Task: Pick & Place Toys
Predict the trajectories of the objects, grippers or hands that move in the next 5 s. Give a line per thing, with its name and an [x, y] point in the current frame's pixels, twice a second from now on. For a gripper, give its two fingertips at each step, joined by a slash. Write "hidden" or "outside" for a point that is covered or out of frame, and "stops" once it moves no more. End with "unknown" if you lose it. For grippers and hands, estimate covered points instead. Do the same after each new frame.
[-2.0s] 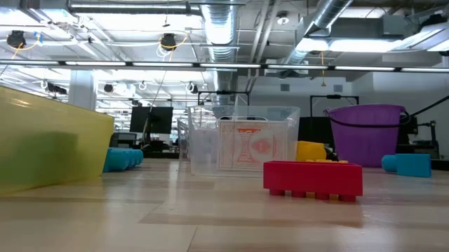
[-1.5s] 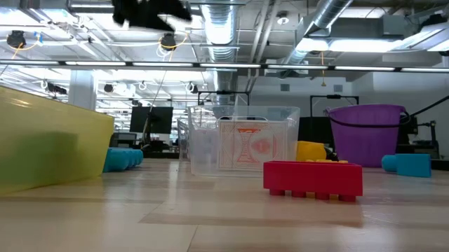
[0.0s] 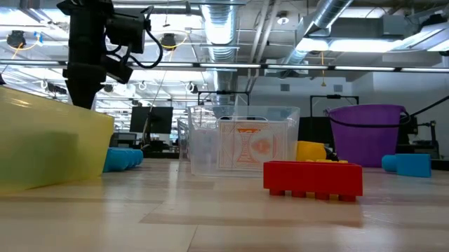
robot's left gripper: [83, 120]/[83, 123] [59, 135]/[57, 136] [63, 139]/[63, 142] [57, 148]/[55, 155] [60, 153]/[57, 156] [61, 153]/[57, 156] [94, 130]/[90, 129] [135, 81]/[130, 60] outside outside outside

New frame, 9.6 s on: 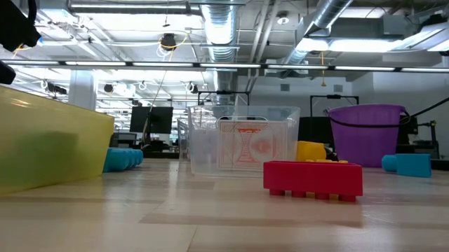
robot's left gripper: outside outside outside outside outside outside [103, 10]/[100, 7] outside outside outside outside
robot's right gripper: outside outside outside outside outside outside outside outside outside [329, 9]/[342, 14] outside/[448, 48]

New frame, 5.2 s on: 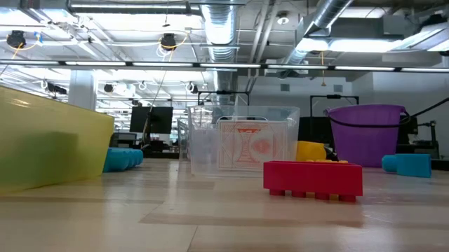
robot's right gripper: outside outside outside outside outside outside outside outside outside outside [401, 4]/[395, 4]

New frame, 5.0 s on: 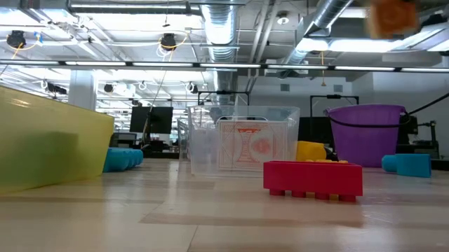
robot's right gripper: [401, 4]/[395, 4] outside outside outside outside outside outside outside outside outside outside

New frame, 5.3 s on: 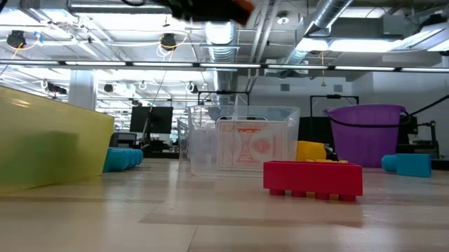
robot's left gripper: [244, 17]/[247, 15] [166, 9]/[156, 4] [75, 35]/[57, 29] outside outside outside outside outside outside outside outside

